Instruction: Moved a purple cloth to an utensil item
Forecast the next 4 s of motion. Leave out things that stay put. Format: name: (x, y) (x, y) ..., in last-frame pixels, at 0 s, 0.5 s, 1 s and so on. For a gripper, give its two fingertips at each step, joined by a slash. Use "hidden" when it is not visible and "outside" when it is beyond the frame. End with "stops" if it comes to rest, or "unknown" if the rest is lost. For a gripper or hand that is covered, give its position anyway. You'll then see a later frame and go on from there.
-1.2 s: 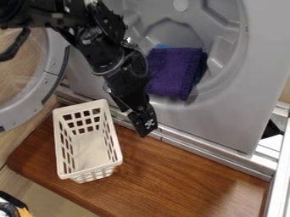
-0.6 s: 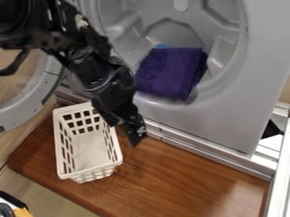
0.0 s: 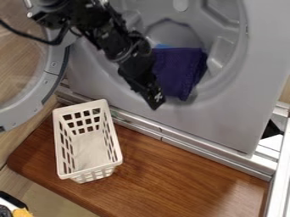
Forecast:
purple cloth: (170, 72) (171, 72) (175, 67) (177, 66) (175, 63) (161, 63) (120, 98) (104, 124) (102, 134)
black robot gripper: (163, 102)/(154, 109) (165, 87)/(157, 94) (175, 80)/(166, 86) (179, 78)/(171, 82) (178, 73)/(169, 75) (165, 67)/(155, 69) (125, 109)/(115, 109) (107, 141)/(98, 140) (103, 154)/(94, 152)

